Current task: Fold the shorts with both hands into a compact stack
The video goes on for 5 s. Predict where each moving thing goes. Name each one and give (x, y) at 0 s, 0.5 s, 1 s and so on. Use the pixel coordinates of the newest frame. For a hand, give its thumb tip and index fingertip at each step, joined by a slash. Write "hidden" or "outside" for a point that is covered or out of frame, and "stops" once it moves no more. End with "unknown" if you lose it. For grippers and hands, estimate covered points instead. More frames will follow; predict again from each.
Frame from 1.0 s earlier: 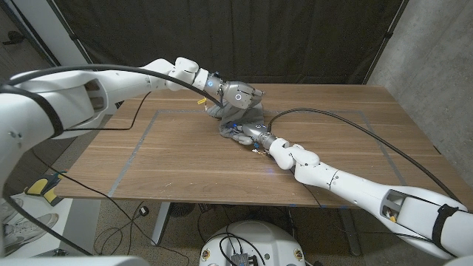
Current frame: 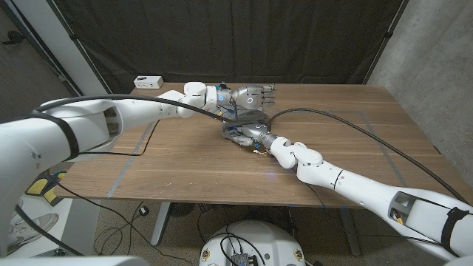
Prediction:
left robot hand: (260, 109)/(274, 103) (258, 109)/(271, 100) (253, 108)/(265, 98) (252, 105)/(265, 92) (245, 91)/(257, 79) (236, 85)/(243, 69) (227, 79)/(228, 59) (218, 74)/(215, 54) (211, 74)/(204, 59) (205, 77)/(198, 67) (200, 90)/(198, 77)
right robot hand: (233, 137)/(224, 130) (231, 133)/(224, 127) (236, 126)/(234, 118) (248, 123)/(249, 112) (251, 116)/(251, 109) (258, 108)/(257, 102) (266, 100)/(264, 94) (274, 95)/(271, 87) (282, 97)/(279, 85) (288, 98)/(285, 83) (293, 98)/(292, 83)

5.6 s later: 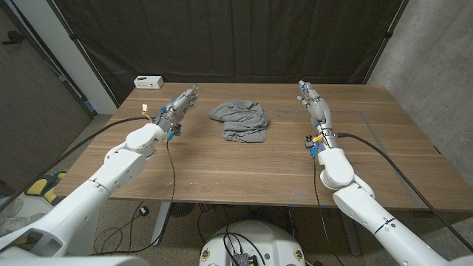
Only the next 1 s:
left robot hand: (194, 106)/(197, 89) (190, 110)/(192, 93) (187, 119)/(189, 104)
right robot hand: (298, 98)/(300, 83) (302, 103)/(304, 88) (300, 112)/(302, 97)

